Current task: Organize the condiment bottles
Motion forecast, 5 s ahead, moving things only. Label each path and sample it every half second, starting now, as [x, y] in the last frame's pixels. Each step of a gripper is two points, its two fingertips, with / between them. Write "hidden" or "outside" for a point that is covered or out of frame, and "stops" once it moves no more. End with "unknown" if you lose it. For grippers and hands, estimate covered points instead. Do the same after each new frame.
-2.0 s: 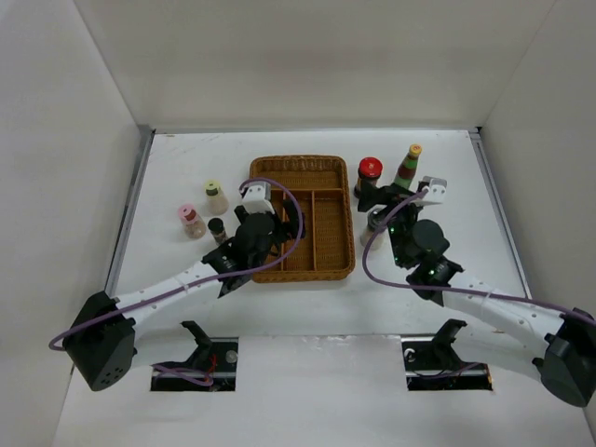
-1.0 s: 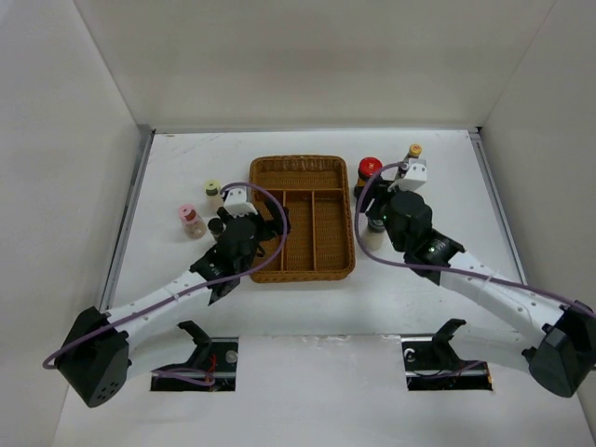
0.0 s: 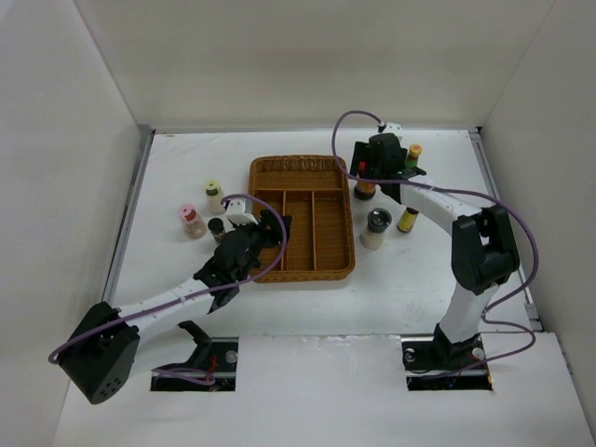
red-lidded sauce jar: [367, 178] [367, 178] [366, 177] [350, 169] [311, 169] [276, 170] stops
robot's left gripper: [268, 217]/[288, 215] [266, 217]/[286, 215] [265, 217]/[284, 214] [251, 216]/[269, 212] [244, 215]/[261, 210] [245, 216]/[262, 210] [246, 218]/[263, 212] [248, 220]/[265, 214] stops
robot's right gripper: [355, 170]/[384, 174] [356, 170]/[379, 173] [359, 170]/[381, 172] [338, 148]/[361, 148] [277, 142]/[299, 139] [271, 165]/[291, 161] [263, 144]/[289, 141] [400, 113]/[411, 117] [409, 144]/[431, 151] [404, 148]/[421, 152] [411, 148]/[422, 151]

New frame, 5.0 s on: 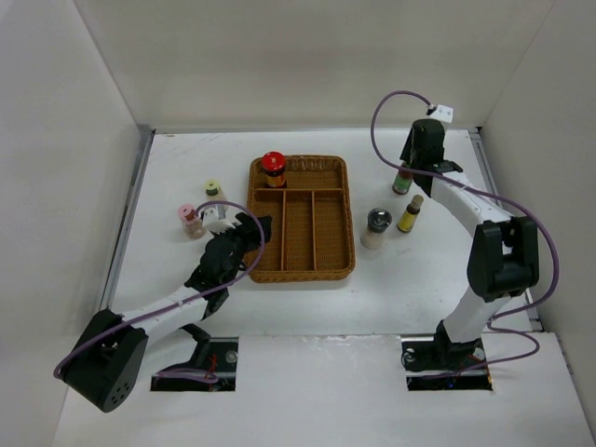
green-labelled sauce bottle: [407, 170] [391, 163] [326, 148] [311, 164] [302, 167] stops
salt grinder with dark top: [375, 229] [375, 229] [375, 229] [375, 229] [375, 229] [375, 229] [375, 229] [375, 229] [375, 229] [375, 229] [371, 213]
robot's left gripper: [251, 222]/[268, 216] [251, 221]/[268, 215] [251, 219]/[268, 214] [250, 220]/[267, 214] [251, 221]/[268, 215] [250, 221]/[267, 215] [250, 221]/[267, 215] [265, 228]/[282, 223] stops
robot's right gripper: [412, 148]/[422, 151] [391, 138]/[403, 139] [324, 118]/[335, 117] [306, 144]/[316, 142] [297, 148]/[307, 147] [288, 151]/[307, 149] [307, 138]/[326, 137] [358, 201]/[384, 204] [361, 228]/[389, 230] [368, 214]/[389, 216] [362, 191]/[384, 193]

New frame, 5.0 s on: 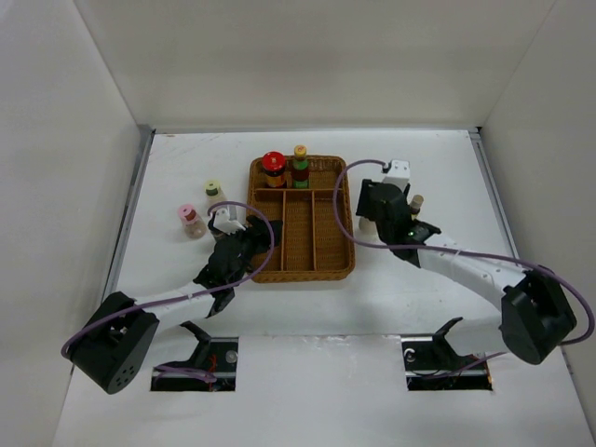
salt grinder with dark top: [372, 214] [341, 164] [330, 168] [324, 174] stops
robot's left gripper: [263, 225]/[280, 220] [261, 223]/[278, 218] [260, 223]/[277, 218] [258, 222]/[275, 217] [257, 222]/[273, 217] [231, 199]/[241, 193] [176, 222]/[191, 203] [177, 221]/[190, 202] [180, 219]/[194, 200] [183, 211]/[193, 198] [186, 211]/[196, 198]
robot's right gripper: [363, 196]/[385, 198] [335, 147]/[356, 149] [325, 150]/[345, 153] [322, 153]/[343, 156] [338, 155]/[355, 158] [364, 199]/[367, 200] [353, 206]/[359, 207] [342, 215]/[348, 215] [338, 217]/[346, 217] stops

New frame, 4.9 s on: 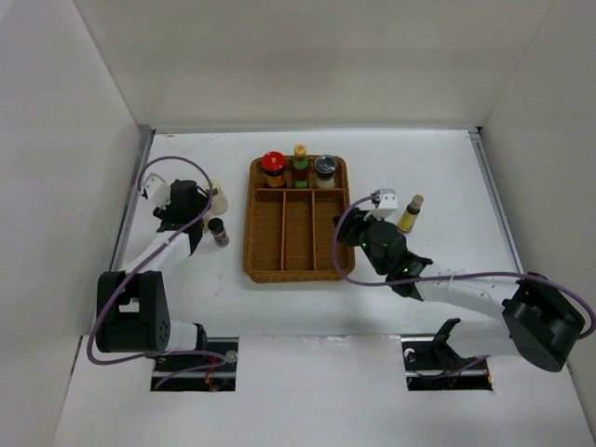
pink-capped shaker: [192, 221] hidden [231, 195] [260, 201] [270, 205] stops
pale-yellow-capped shaker: [216, 197] [216, 197] hidden [216, 197] [216, 197] [216, 197] [216, 197] [216, 197] hidden [277, 179] [292, 197]
robot's left gripper: [185, 212]/[196, 198] [185, 210]/[196, 196] [197, 197]/[210, 184] [247, 191]/[262, 183] [261, 198]/[276, 191] [243, 180]/[267, 167] [197, 195]/[217, 179] [200, 194]/[220, 180] [207, 192]/[221, 183] [236, 164]/[255, 158] [283, 190]/[301, 188]
robot's right gripper: [334, 217]/[348, 217] [334, 218]/[349, 217] [334, 218]/[349, 217] [334, 218]/[349, 217] [334, 217]/[349, 217] [334, 217]/[349, 217] [334, 217]/[349, 217] [333, 218]/[348, 218] [333, 219]/[348, 218] [333, 218]/[348, 218] [357, 207]/[372, 209]

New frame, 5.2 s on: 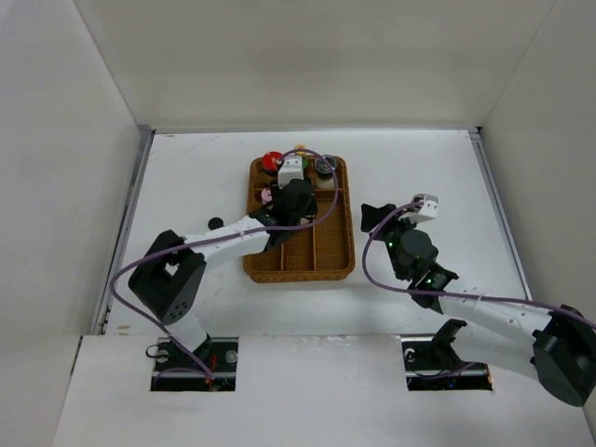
robot's left gripper: [289, 198]/[307, 198] [291, 193]/[316, 192] [259, 172]/[282, 167] [198, 234]/[216, 222] [207, 234]/[225, 224] [209, 227]/[222, 220] [217, 206]/[233, 200] [243, 212]/[259, 209] [251, 225]/[266, 222] [250, 229]/[267, 225] [243, 225]/[270, 219]
robot's right gripper: [363, 204]/[378, 207] [360, 206]/[375, 209] [355, 211]/[370, 213] [351, 211]/[366, 213] stops

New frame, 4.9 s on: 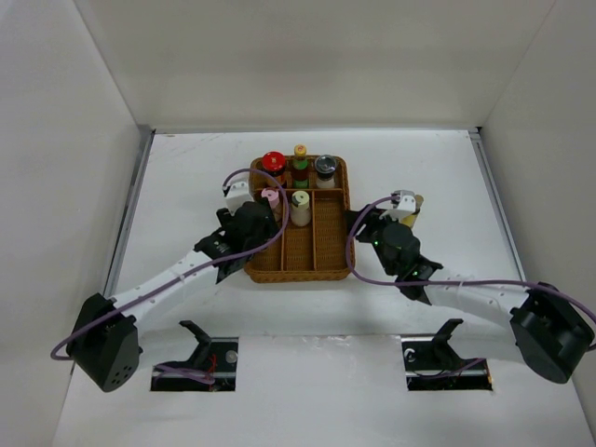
small yellow-labelled bottle: [410, 214] hidden hidden [410, 214] [410, 214] [410, 214] [408, 213] [389, 207] [348, 198] [335, 200] [330, 201]
robot's left gripper: [245, 226]/[271, 220] [225, 207]/[246, 199] [227, 216]/[234, 212] [227, 220]/[235, 216] [228, 223]/[236, 218] [229, 224]/[238, 219] [228, 223]/[237, 218] [229, 225]/[238, 219] [228, 225]/[238, 219] [227, 229]/[242, 221] [226, 230]/[244, 219]
robot's right gripper: [346, 211]/[361, 212] [355, 210]/[357, 210] [382, 193]/[398, 198] [424, 181]/[441, 190] [417, 189]/[435, 196] [415, 192]/[427, 197] [415, 193]/[424, 197] [400, 177]/[410, 179] [346, 166]/[355, 166] [333, 179]/[342, 179] [318, 177]/[338, 176]

